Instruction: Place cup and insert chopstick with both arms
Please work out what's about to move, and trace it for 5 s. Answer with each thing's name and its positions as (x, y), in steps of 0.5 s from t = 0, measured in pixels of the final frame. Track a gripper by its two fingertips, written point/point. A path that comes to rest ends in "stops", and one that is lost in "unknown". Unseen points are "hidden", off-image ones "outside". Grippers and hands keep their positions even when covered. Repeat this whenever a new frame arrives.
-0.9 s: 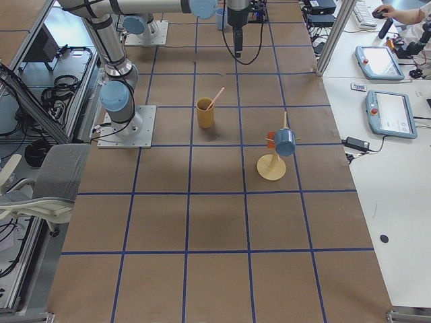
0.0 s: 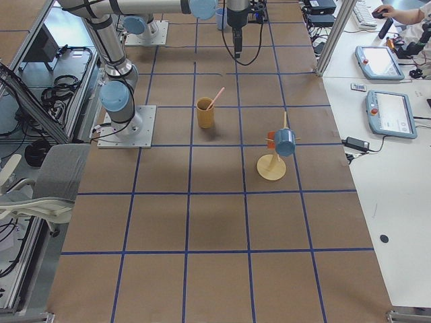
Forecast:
pink chopstick: (212, 104) (212, 104) (212, 104) (212, 104) (212, 104) (212, 104) (212, 104) (211, 105) (210, 106) (211, 100) (211, 92)
light blue cup: (222, 19) (222, 19) (222, 19) (222, 19) (222, 19) hidden hidden hidden (225, 14) (228, 27) (232, 45)
right gripper: (238, 58)/(238, 55) (237, 59)/(237, 57) (235, 62)/(235, 60) (233, 69)/(233, 66) (232, 75)/(232, 72) (227, 87)/(227, 83) (222, 98)/(222, 94) (221, 98)/(221, 95) (219, 97)/(220, 95) (220, 90)/(221, 89) (222, 80)/(222, 79)

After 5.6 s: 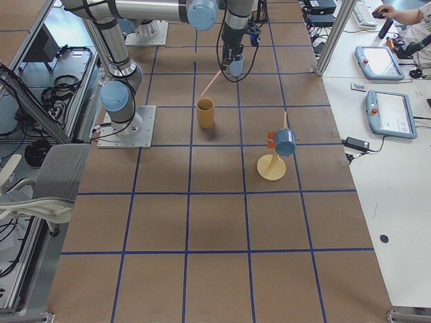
pink chopstick: (212, 82) (220, 76) (243, 62) (249, 51) (246, 40) (242, 47) (239, 53) (241, 55) (244, 58) stops
right gripper: (224, 69)/(224, 68) (230, 62)/(231, 61) (250, 48)/(250, 46) (253, 36)/(253, 35) (250, 27)/(250, 26) (245, 33)/(245, 32) (242, 38)/(242, 36) (245, 39)/(245, 37) (249, 39)/(249, 37) (245, 46)/(245, 44) (240, 53)/(240, 50)

